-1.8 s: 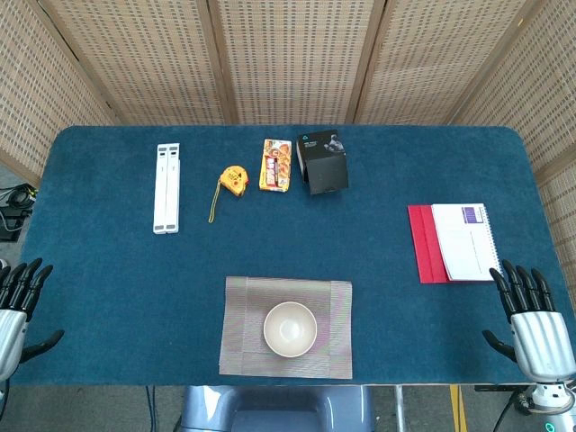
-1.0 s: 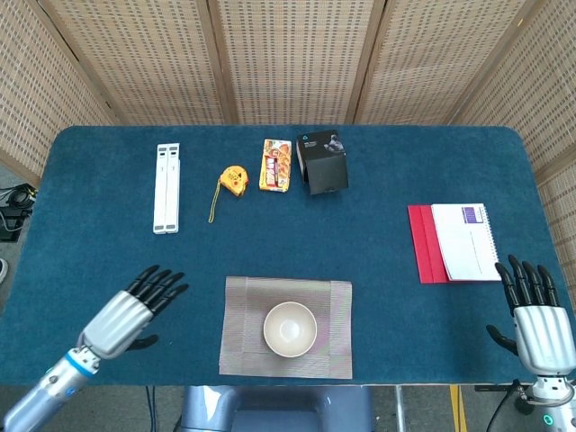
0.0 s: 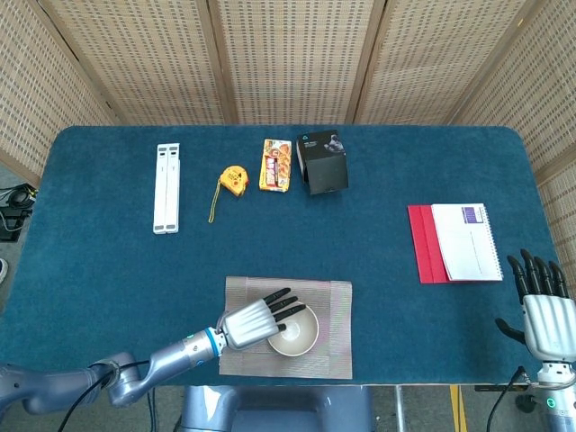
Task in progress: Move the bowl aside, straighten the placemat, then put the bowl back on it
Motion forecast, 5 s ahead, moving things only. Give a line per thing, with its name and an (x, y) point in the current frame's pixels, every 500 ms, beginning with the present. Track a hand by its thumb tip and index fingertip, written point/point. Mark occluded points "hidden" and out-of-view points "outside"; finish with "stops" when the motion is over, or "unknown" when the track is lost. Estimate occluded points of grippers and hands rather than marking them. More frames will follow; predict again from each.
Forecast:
beige bowl: (292, 329) (284, 279) (203, 214) (145, 209) (126, 217) stops
left robot hand: (274, 334)/(285, 327) (267, 286)/(275, 278) (186, 232)/(192, 218) (133, 229)/(136, 217) (117, 239)/(117, 195) (160, 300)/(174, 263) (190, 355)/(216, 337) (203, 368)/(229, 354) (212, 370)/(238, 358) (220, 371)/(245, 361) (225, 369)/(245, 361)
right robot hand: (497, 320)/(508, 257) (495, 322)/(505, 258) (490, 323)/(498, 260) (486, 325)/(492, 262) stops

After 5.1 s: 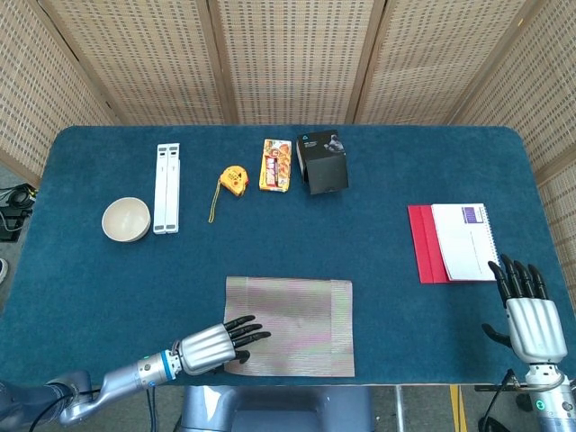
grey-brown woven placemat: (288, 327) (291, 324) (289, 318) (290, 286) stops
left robot hand: (226, 369)/(244, 362) (236, 354)/(244, 350) (256, 278)/(263, 270) (244, 216)/(247, 208) (241, 210)/(238, 158) (191, 219)/(187, 155) (116, 256)/(109, 190) (108, 281)/(105, 215) (104, 284)/(104, 217) stops
right robot hand: (482, 325)/(489, 262) (481, 326)/(489, 263) (481, 326)/(488, 263) (484, 324)/(491, 261) (484, 324)/(490, 261) (476, 328)/(479, 266) (467, 331)/(464, 270) (429, 339)/(407, 289) (351, 351)/(332, 338) (328, 353)/(306, 339) (332, 355)/(313, 342)

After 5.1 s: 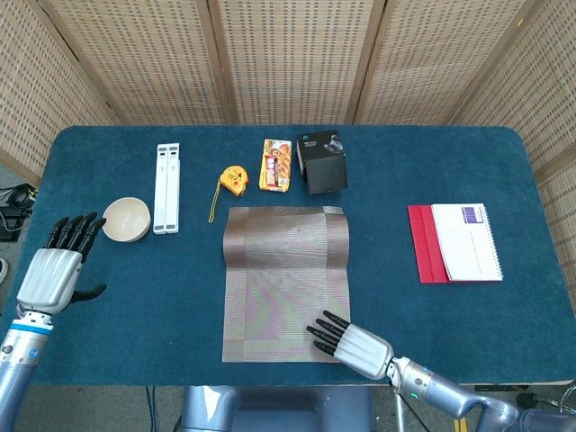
grey-brown woven placemat: (287, 285) (287, 285) (287, 284) (294, 294) (312, 299) (340, 283) (351, 273) stops
left robot hand: (105, 286)/(106, 219) (105, 287)/(106, 220) (106, 287)/(107, 220) (107, 287)/(108, 221) (108, 288)/(109, 222) (109, 290)/(111, 224) (127, 292)/(137, 231) (171, 296)/(198, 245) (210, 308)/(249, 266) (239, 318)/(281, 286) (252, 318)/(294, 290)
right robot hand: (333, 355)/(314, 343) (328, 349)/(311, 337) (324, 341)/(311, 330) (336, 345)/(331, 338) (369, 335)/(362, 328) (396, 278)/(388, 274) (405, 256)/(398, 239) (436, 271)/(431, 226) (455, 296)/(456, 238) (458, 308)/(462, 249) (457, 310)/(460, 251)

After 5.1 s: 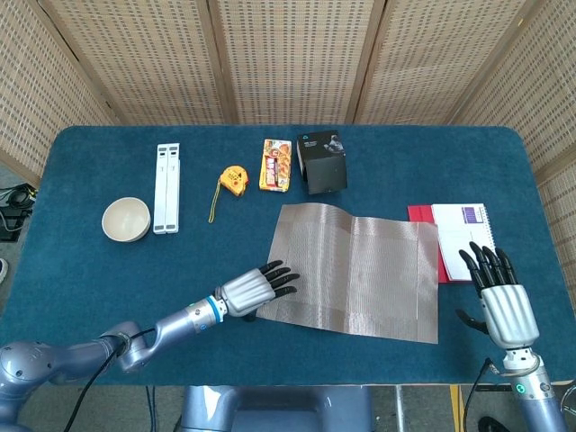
grey-brown woven placemat: (351, 273) (355, 273) (360, 272) (357, 272) (345, 277) (318, 293) (305, 301) stops
left robot hand: (255, 318)/(296, 290) (267, 312)/(300, 292) (276, 306)/(291, 298) (270, 305)/(280, 300) (250, 315)/(260, 307) (222, 341)/(232, 334) (210, 359)/(224, 347) (187, 338)/(208, 306) (144, 273)/(155, 218) (114, 252)/(114, 205) (122, 248)/(124, 228)
right robot hand: (456, 311)/(460, 251) (459, 311)/(463, 250) (458, 311)/(462, 250) (456, 312)/(461, 251) (457, 313)/(461, 252) (455, 314)/(459, 255) (454, 315)/(458, 256) (452, 315)/(455, 256) (450, 317)/(450, 257) (446, 318)/(445, 260) (446, 318)/(445, 260)

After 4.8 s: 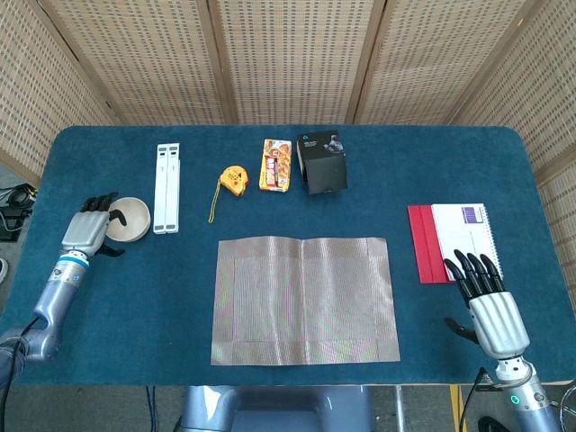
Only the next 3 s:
beige bowl: (126, 220) (127, 216) (202, 249) (268, 287) (289, 303) (296, 305) (296, 305)
left robot hand: (123, 251)/(125, 223) (121, 243)/(121, 234) (186, 270)/(190, 264) (243, 301)/(249, 298) (264, 314)/(268, 311) (259, 316)/(307, 283) (232, 282)/(273, 236)

